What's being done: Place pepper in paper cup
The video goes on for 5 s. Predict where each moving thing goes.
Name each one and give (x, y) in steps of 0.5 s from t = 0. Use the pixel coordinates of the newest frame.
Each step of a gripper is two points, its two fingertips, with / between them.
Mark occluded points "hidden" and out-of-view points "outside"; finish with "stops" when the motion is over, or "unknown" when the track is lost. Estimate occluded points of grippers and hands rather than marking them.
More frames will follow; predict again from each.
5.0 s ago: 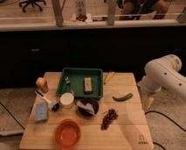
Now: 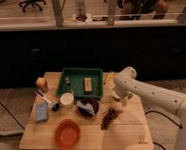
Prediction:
green chili pepper: (123, 98) (122, 97) (120, 96) (119, 95) (117, 95) (116, 94) (115, 93) (113, 92) (112, 91) (110, 91) (109, 90)
robot's right gripper: (124, 106)/(114, 91) (124, 107)/(113, 92) (124, 107)/(113, 93) (125, 108)/(114, 95) (123, 105)/(117, 98) (121, 100)/(120, 99) (120, 97)/(119, 96) (119, 95)/(117, 94) (116, 94)/(114, 93) (113, 93)/(111, 92) (110, 92)/(109, 91)

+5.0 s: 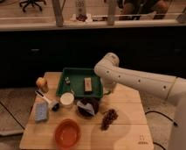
green chili pepper: (109, 90) (105, 89) (101, 88) (97, 88) (94, 87) (90, 86) (86, 86) (82, 85) (78, 84) (75, 83) (71, 83)
robot's right gripper: (110, 92)/(109, 91) (107, 90)/(105, 90) (104, 89)/(102, 89) (100, 89)/(99, 89) (96, 89)/(94, 89) (91, 88)/(89, 88) (87, 88)/(85, 88) (82, 87)/(80, 88) (78, 87)/(77, 87) (75, 86)/(73, 87) (72, 86)/(70, 87)

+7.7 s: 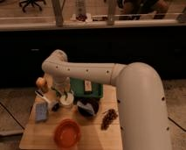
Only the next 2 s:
green chili pepper: (65, 93) (65, 93) (65, 94) (66, 94) (67, 95)
robot's right gripper: (65, 94)/(64, 95) (65, 94)/(64, 96) (66, 95)/(64, 96) (66, 95)/(65, 96) (69, 97)/(67, 98)

